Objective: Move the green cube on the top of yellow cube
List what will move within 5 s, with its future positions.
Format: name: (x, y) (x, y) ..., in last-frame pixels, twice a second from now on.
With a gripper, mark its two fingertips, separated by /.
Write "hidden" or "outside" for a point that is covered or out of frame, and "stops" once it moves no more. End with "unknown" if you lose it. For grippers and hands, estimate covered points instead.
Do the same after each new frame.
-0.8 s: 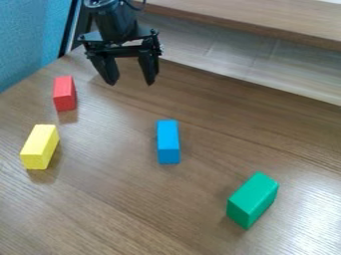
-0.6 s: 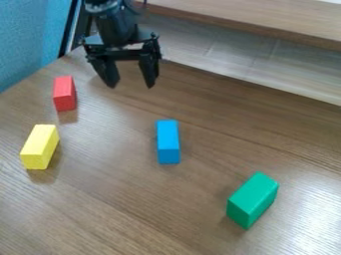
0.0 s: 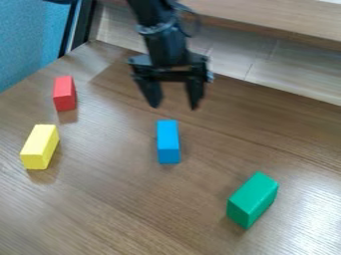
green block: (252, 200) (252, 200) (252, 200) (251, 200) (248, 198) (244, 195) (212, 144) (137, 115) (71, 109) (24, 115) (21, 121)
black robot gripper: (156, 107)/(194, 109) (213, 142)/(255, 154) (221, 168)/(263, 187) (226, 188)/(267, 211) (228, 195)/(262, 215) (228, 197)/(258, 215) (197, 150)/(229, 162) (125, 125)/(155, 129) (59, 120)/(90, 121) (10, 126)/(43, 125) (7, 132)/(39, 131)

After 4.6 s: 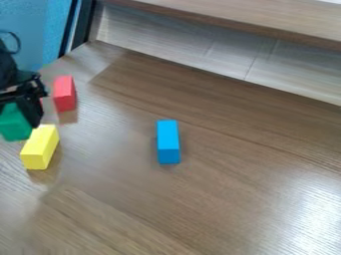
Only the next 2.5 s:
green block: (17, 117) (22, 122) (28, 127) (33, 133) (35, 134) (38, 134)
black robot gripper: (3, 128)/(36, 127) (8, 133)/(40, 133) (12, 138)/(45, 139) (12, 144)/(52, 141) (13, 141)/(58, 138) (21, 123)/(61, 118)

